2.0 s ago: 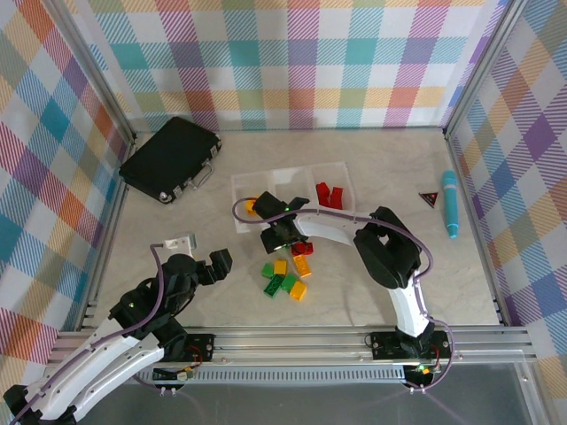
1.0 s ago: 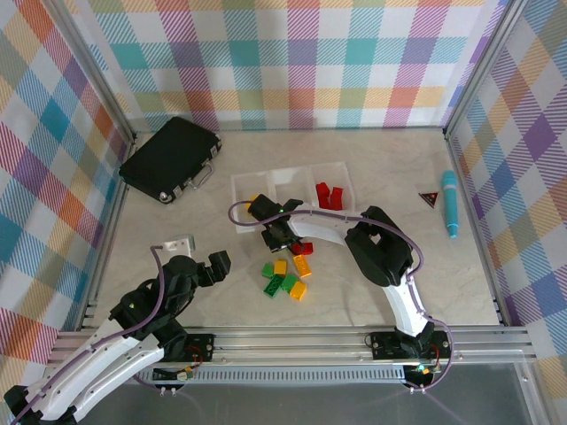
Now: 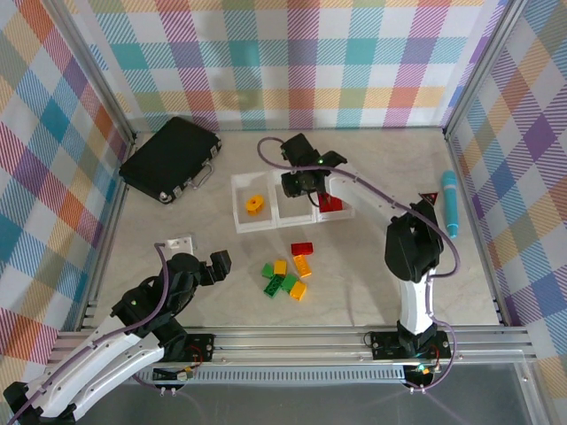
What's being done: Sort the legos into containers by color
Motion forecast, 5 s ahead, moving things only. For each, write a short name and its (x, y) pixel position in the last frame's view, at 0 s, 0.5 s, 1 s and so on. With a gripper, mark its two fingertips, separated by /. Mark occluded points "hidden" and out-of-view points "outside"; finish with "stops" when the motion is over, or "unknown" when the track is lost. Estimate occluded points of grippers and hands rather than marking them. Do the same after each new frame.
robot's left gripper: (192, 257)/(223, 253) (193, 260)/(224, 256) (218, 269)/(247, 270) (241, 265)/(267, 271) (250, 268)/(272, 275) (258, 261)/(277, 268) (256, 262)/(277, 270) (250, 263)/(273, 272) (250, 267)/(271, 276) (255, 264)/(275, 272) (259, 266)/(271, 271)
robot's right gripper: (289, 188)/(298, 185) (283, 191)/(295, 187) (290, 194)/(307, 190) (314, 226)/(333, 224) (315, 226)/(334, 225) (316, 226)/(335, 225) (317, 227)/(336, 225) (318, 229)/(337, 228) (321, 232)/(340, 231) stops

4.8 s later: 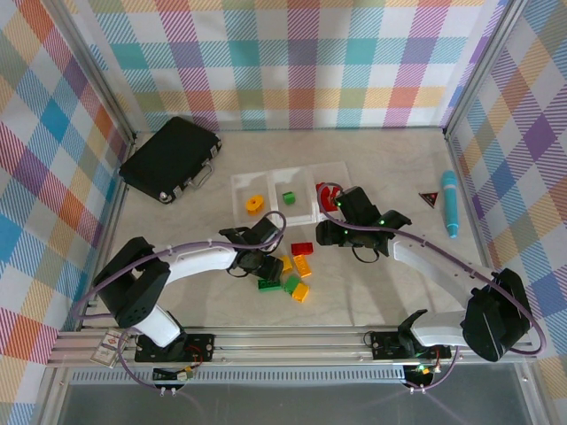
robot's left gripper: (258, 265)/(275, 271) (262, 264)/(272, 268) (268, 255)/(277, 257) (285, 207)/(294, 209) (284, 185)/(293, 185) (289, 184)/(301, 185) (280, 174)/(303, 178) (236, 202)/(266, 207) (215, 219)/(247, 222) (210, 224)/(242, 227) (202, 230)/(234, 230)
robot's right gripper: (321, 235)/(340, 234) (321, 235)/(341, 235) (330, 235)/(351, 234) (334, 231)/(354, 231) (342, 238)/(361, 239) (345, 248)/(364, 250) (341, 254)/(360, 256) (324, 250)/(346, 255) (312, 241)/(332, 257) (303, 241)/(325, 249) (297, 292)/(312, 274)

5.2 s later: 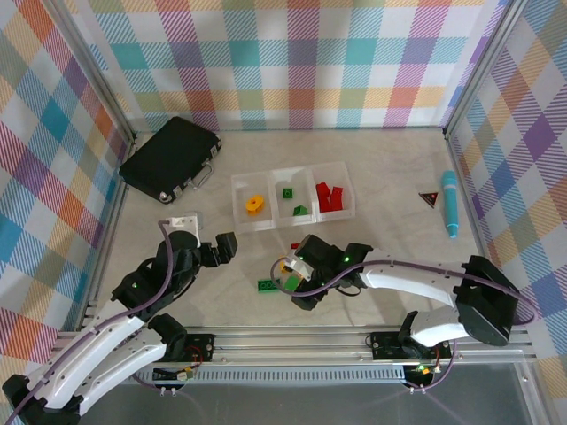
robot's left gripper: (198, 236)/(230, 234) (194, 243)/(226, 239) (194, 245)/(226, 241) (196, 245)/(228, 242) (197, 246)/(228, 242) (195, 245)/(227, 241) (191, 245)/(223, 241) (184, 247)/(216, 242) (182, 248)/(214, 243) (184, 249)/(216, 243) (209, 250)/(239, 247)
robot's right gripper: (298, 299)/(311, 279) (292, 305)/(303, 284) (301, 303)/(315, 284) (297, 302)/(311, 284) (298, 301)/(308, 288) (297, 286)/(306, 276) (254, 225)/(262, 214) (244, 200)/(250, 189) (246, 204)/(252, 194) (245, 198)/(256, 178) (274, 192)/(296, 175)

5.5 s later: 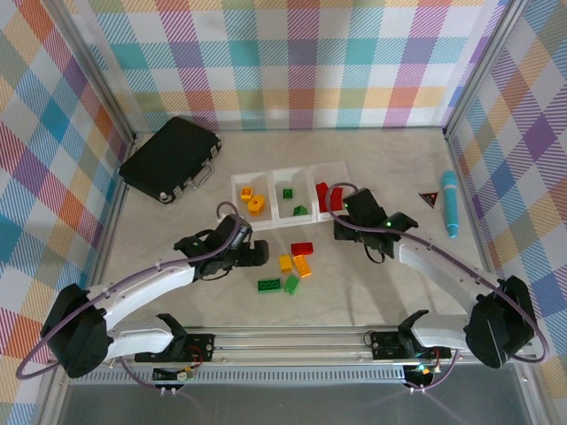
yellow square brick: (285, 263) (285, 263) (285, 263) (285, 263) (283, 263) (282, 263) hidden hidden (259, 195) stops
robot's left gripper: (231, 252)/(262, 250) (263, 252)/(289, 253) (271, 257)/(292, 257) (273, 258)/(291, 257) (275, 261)/(288, 260) (275, 257)/(284, 256) (247, 221)/(256, 219) (240, 188)/(249, 186) (249, 189)/(263, 184) (229, 186)/(255, 179) (210, 218)/(240, 211)
robot's right gripper: (341, 226)/(368, 226) (354, 229)/(382, 233) (355, 235)/(384, 239) (356, 236)/(384, 240) (356, 236)/(385, 240) (357, 237)/(385, 241) (352, 240)/(381, 243) (350, 246)/(378, 249) (351, 251)/(379, 254) (343, 258)/(370, 261) (320, 259)/(346, 261)

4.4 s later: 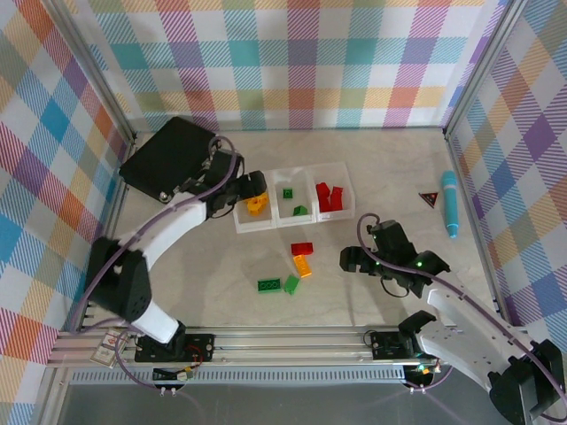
bright green square brick: (291, 284) (291, 284) (291, 284) (291, 284) (291, 284) hidden hidden hidden (286, 200) (289, 203) (291, 205)
robot's left gripper: (234, 188)/(258, 182) (214, 210)/(243, 203) (203, 221)/(232, 214) (201, 231)/(230, 224) (200, 230)/(230, 225) (201, 233)/(230, 227) (199, 234)/(229, 228) (199, 238)/(228, 231) (197, 245)/(225, 236) (210, 257)/(237, 249) (231, 287)/(261, 283)
robot's right gripper: (345, 258)/(372, 260) (327, 259)/(352, 261) (304, 265)/(332, 272) (288, 271)/(315, 282) (287, 281)/(308, 291) (293, 283)/(303, 288) (295, 258)/(302, 260) (284, 187)/(292, 187) (286, 189)/(294, 188) (284, 191)/(306, 189) (310, 225)/(333, 223)

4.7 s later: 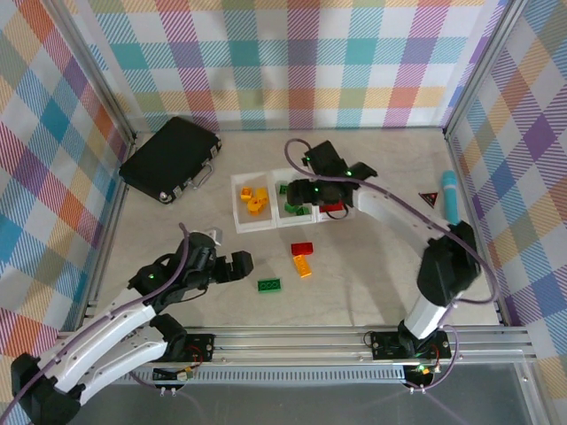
robot's left gripper: (221, 267)/(249, 261) (236, 289)/(268, 289) (269, 270)/(295, 290) (269, 270)/(277, 303) (268, 274)/(271, 306) (267, 272)/(271, 300) (271, 278)/(274, 297) (285, 279)/(287, 291) (281, 263)/(284, 284) (271, 272)/(271, 292) (270, 275)/(270, 292)
robot's right gripper: (293, 197)/(316, 196) (316, 234)/(339, 232) (325, 245)/(348, 243) (333, 247)/(357, 244) (337, 252)/(363, 249) (340, 256)/(366, 253) (341, 257)/(367, 254) (346, 260)/(373, 257) stops

